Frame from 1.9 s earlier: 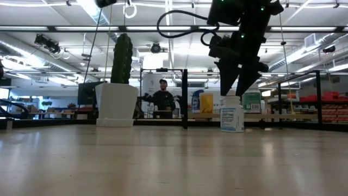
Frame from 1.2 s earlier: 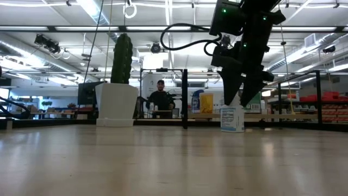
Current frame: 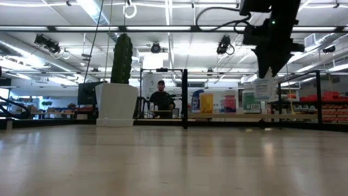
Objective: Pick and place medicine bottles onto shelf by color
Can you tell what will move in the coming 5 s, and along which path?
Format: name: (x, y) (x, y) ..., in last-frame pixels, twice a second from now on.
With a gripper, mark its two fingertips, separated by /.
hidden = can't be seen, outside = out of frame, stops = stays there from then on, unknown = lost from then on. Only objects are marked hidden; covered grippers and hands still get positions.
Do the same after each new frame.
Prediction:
white medicine bottle with blue label: (265, 84) (260, 91) (258, 97) (259, 100) stops
robot's right gripper: (261, 78)/(270, 78) (256, 86)/(265, 85) (253, 92)/(262, 91) (252, 92)/(264, 90) (257, 88)/(269, 86) (259, 71)/(271, 74) (270, 71)/(281, 73) (275, 66)/(285, 67) (279, 62)/(290, 62) (259, 28)/(269, 35) outside/(267, 10)

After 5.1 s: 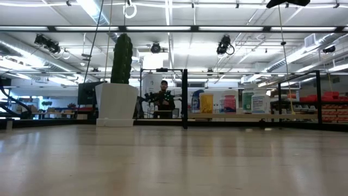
robot's left gripper: outside outside outside outside outside outside outside outside outside outside (52, 51)/(70, 35)
robot's right gripper: outside/(268, 8) outside/(272, 5) outside/(279, 2) outside/(279, 3) outside/(277, 3) outside/(276, 4) outside/(277, 4) outside/(277, 4) outside/(276, 4) outside/(276, 4) outside/(290, 6)

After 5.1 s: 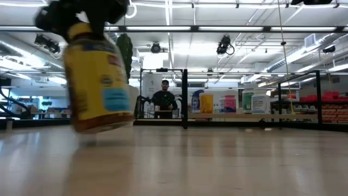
amber bottle with yellow label and cap: (98, 79) (166, 74) (226, 77) (241, 93) (236, 97) (232, 101) stops
robot's left gripper: (75, 56)/(93, 40) (143, 57)/(159, 42) (203, 61)/(220, 49) (219, 75)/(237, 65) (217, 80)/(237, 69) (214, 76)/(241, 60) (197, 38)/(218, 18) (175, 23)/(185, 5) (169, 11)/outside outside (159, 11)/outside
robot's right gripper: outside/(294, 5) outside outside outside outside outside outside/(302, 4) outside/(266, 21) outside/(266, 21) outside/(266, 7) outside/(263, 14)

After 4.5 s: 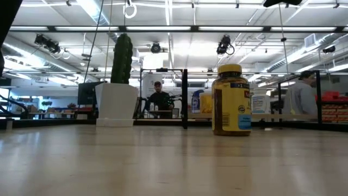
amber bottle with yellow label and cap: (232, 101) (232, 101) (232, 101) (232, 101) (232, 101) (232, 101) (232, 101) (244, 97) (275, 79) (291, 69) (284, 73)
robot's left gripper: outside (159, 11)/outside (128, 11)/outside (126, 9)/outside (123, 3)/outside (122, 1)/outside stops
robot's right gripper: outside/(266, 7) outside/(263, 14) (233, 18)/(234, 38) (222, 53)/(225, 64) (226, 71)/(233, 78) (225, 71)/(234, 79) (227, 72)/(234, 78) (237, 69)/(243, 75) (265, 49)/(273, 53) (282, 47)/(293, 48) (275, 54)/(282, 53)

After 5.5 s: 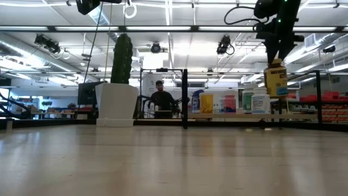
amber bottle with yellow label and cap: (276, 79) (275, 79) (273, 89) (271, 89) (269, 90) (272, 90) (275, 91) (276, 92) (276, 94) stops
robot's right gripper: (270, 63)/(279, 63) (270, 63)/(277, 63) (266, 72)/(276, 71) (263, 74)/(275, 73) (261, 73)/(274, 72) (264, 74)/(277, 73) (267, 75)/(274, 74) (271, 76)/(269, 73) (275, 82)/(272, 80) (272, 82)/(270, 80) (270, 82)/(269, 80)

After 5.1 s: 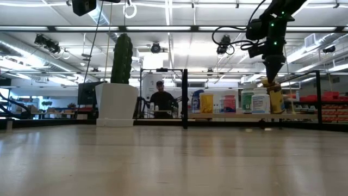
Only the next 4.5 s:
robot's right gripper: (270, 82)/(269, 80) (270, 82)/(269, 79) (270, 81)/(269, 76) (271, 77)/(270, 72) (270, 65)/(268, 60) (255, 59)/(261, 56) (245, 64)/(256, 67) (245, 76)/(256, 77) (245, 80)/(258, 82) (244, 83)/(258, 85)

